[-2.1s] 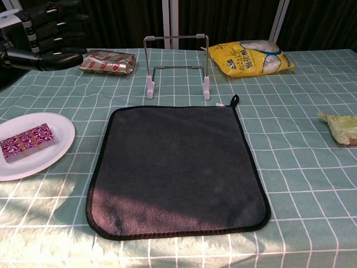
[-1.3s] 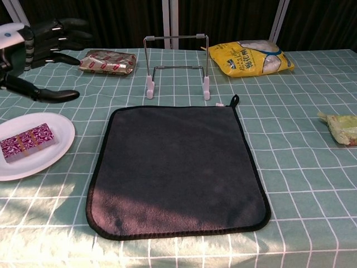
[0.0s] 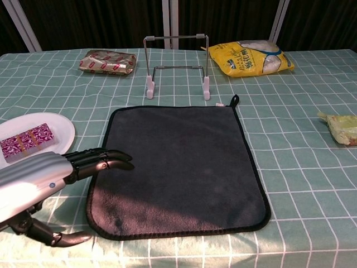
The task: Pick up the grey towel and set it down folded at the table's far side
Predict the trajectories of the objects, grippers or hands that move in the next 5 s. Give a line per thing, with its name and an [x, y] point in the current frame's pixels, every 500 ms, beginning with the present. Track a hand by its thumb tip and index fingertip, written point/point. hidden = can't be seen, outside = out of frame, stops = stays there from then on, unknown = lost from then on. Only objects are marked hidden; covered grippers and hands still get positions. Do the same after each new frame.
grey and blue towel: [176, 169] [177, 168] [177, 168] [177, 167] [178, 167] [179, 166] [187, 158] [193, 151] [193, 140] [190, 132] [188, 127]
left robot hand: [91, 236]/[134, 167] [104, 232]/[142, 173] [97, 230]/[136, 174] [103, 222]/[134, 184] [111, 210]/[129, 194] [119, 202]/[126, 198] [149, 163]/[155, 159] [175, 124]/[181, 120] [183, 92]/[189, 89] [181, 78]/[186, 73] [177, 75]/[181, 69]
right robot hand: outside outside outside outside outside outside outside [298, 231]/[274, 150] [263, 230]/[251, 145] [245, 220]/[245, 137] [255, 195]/[260, 135]

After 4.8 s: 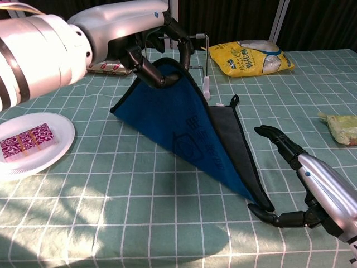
grey and blue towel: [189, 130] [186, 123] [190, 107] [192, 73] [176, 41] [174, 35] [172, 31] [168, 39] [168, 50] [173, 60] [173, 60]
left robot hand: [180, 76]/[184, 70] [172, 73]/[177, 67] [159, 61]/[165, 53] [129, 27]/[136, 21] outside outside outside outside outside outside outside
right robot hand: [249, 206]/[255, 130] [264, 177]/[267, 144] [285, 124]/[287, 115] [286, 43]/[287, 35] [254, 0]/[255, 0] outside outside outside outside outside outside

